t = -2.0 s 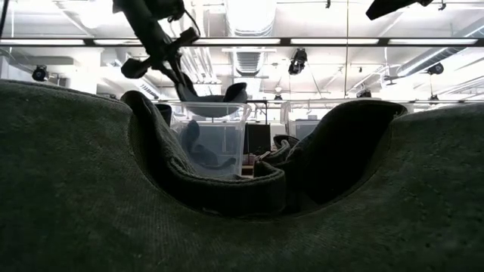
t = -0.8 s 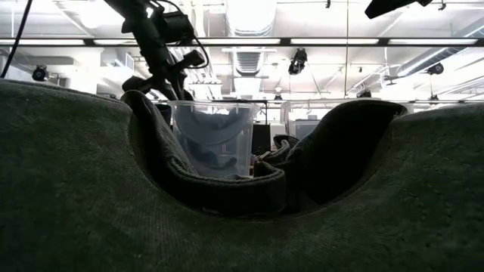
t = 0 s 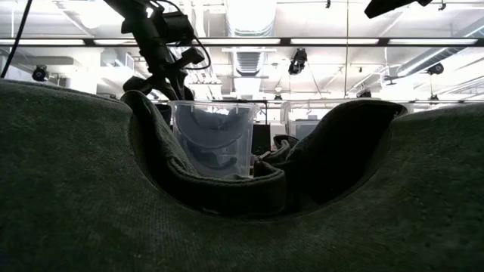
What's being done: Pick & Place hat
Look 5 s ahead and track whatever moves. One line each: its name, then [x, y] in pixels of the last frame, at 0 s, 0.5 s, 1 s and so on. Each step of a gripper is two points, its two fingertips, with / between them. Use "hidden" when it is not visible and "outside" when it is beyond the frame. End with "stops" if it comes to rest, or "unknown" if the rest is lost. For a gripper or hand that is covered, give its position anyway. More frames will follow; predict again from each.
blue visor hat: [213, 126] [211, 133] [209, 140] [209, 143] stops
robot's left gripper: [180, 106]/[182, 105] [176, 107]/[185, 101] [184, 74]/[193, 66] [190, 94]/[200, 87] [187, 123]/[198, 118] [192, 68]/[201, 60] [151, 34]/[164, 24] [89, 74]/[108, 69] [21, 75]/[52, 73] outside outside

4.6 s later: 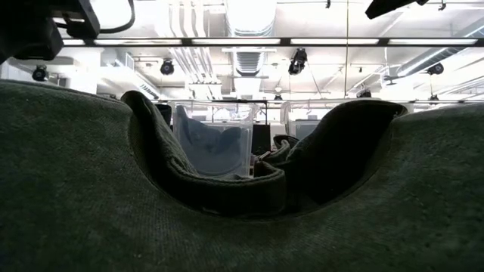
blue visor hat: hidden hidden hidden hidden hidden hidden hidden [174, 43] [203, 23] [222, 11] hidden
robot's left gripper: outside outside outside outside outside outside [53, 77]/[54, 77] [135, 31]/[135, 31] [167, 10]/[167, 9] [193, 13]/[193, 13] outside
robot's right gripper: [368, 15]/[369, 17] [368, 15]/[369, 17] [368, 15]/[370, 17] [368, 15]/[369, 17] [369, 15]/[370, 17] [369, 16]/[370, 17] [369, 16]/[370, 17] [369, 15]/[370, 17] [369, 19]/[370, 20] [380, 28]/[380, 30] [390, 16]/[387, 21]

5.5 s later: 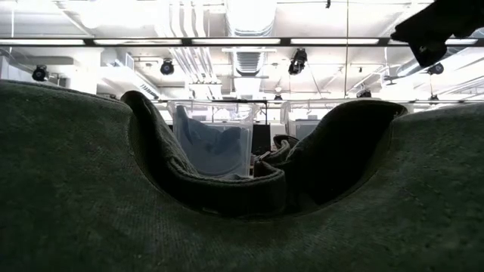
blue visor hat: hidden hidden [221, 60] [216, 70] [212, 90] [214, 107] [214, 114] [215, 121] [215, 125] stops
robot's left gripper: outside outside [202, 48]/[202, 48] [190, 66]/[190, 66] [185, 87]/[186, 87] [188, 93]/[189, 93] [186, 103]/[188, 103] stops
robot's right gripper: [396, 32]/[392, 38] [396, 35]/[392, 40] [389, 40]/[386, 45] stops

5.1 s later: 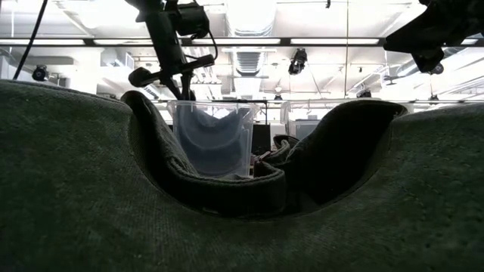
robot's left gripper: [184, 107]/[186, 106] [184, 106]/[186, 106] [185, 105]/[193, 103] [195, 79]/[204, 75] [201, 103]/[210, 100] [200, 126]/[209, 124] [217, 77]/[225, 73] [231, 20]/[241, 10] [208, 25]/[222, 12] [157, 42]/[174, 27] outside

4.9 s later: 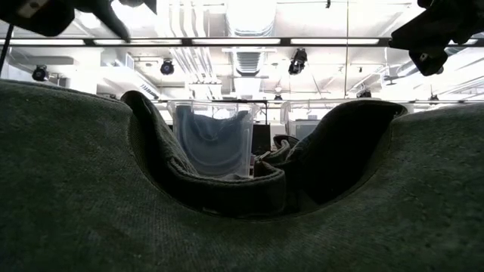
dark green visor hat: [242, 185] [242, 185] [242, 185] [242, 185] [242, 185] [242, 185] [242, 185] [242, 185] [242, 185] [240, 187] [233, 190]
robot's left gripper: [139, 4]/outside outside outside [151, 4]/outside [143, 4]/outside [146, 20]/outside [156, 40]/[197, 2] [108, 35]/outside [90, 70]/[156, 16] [104, 117]/[179, 60] [192, 84]/[196, 82]

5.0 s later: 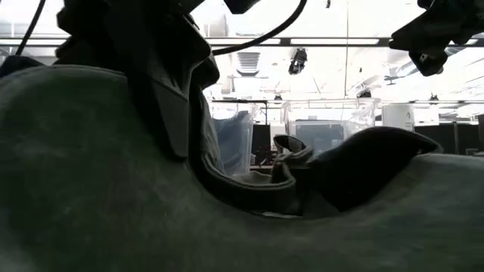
dark green visor hat: [233, 190] [275, 61] hidden hidden hidden [309, 7] [301, 13] [301, 15] [300, 17] [303, 18] [311, 18]
robot's left gripper: [192, 84]/[196, 82] outside outside outside outside [273, 17]/[273, 17] [268, 17]/[268, 17] [268, 18]/[268, 18] [269, 18]/[269, 18] [269, 19]/[269, 19] [266, 24]/[270, 20]
robot's right gripper: [392, 40]/[390, 45] [392, 39]/[390, 45] [392, 40]/[390, 45] [392, 40]/[389, 45] [392, 38]/[389, 44] [384, 13]/[381, 18] outside/[369, 5] outside [319, 1]/[328, 9] [317, 10]/[318, 11] [323, 11]/[323, 11]

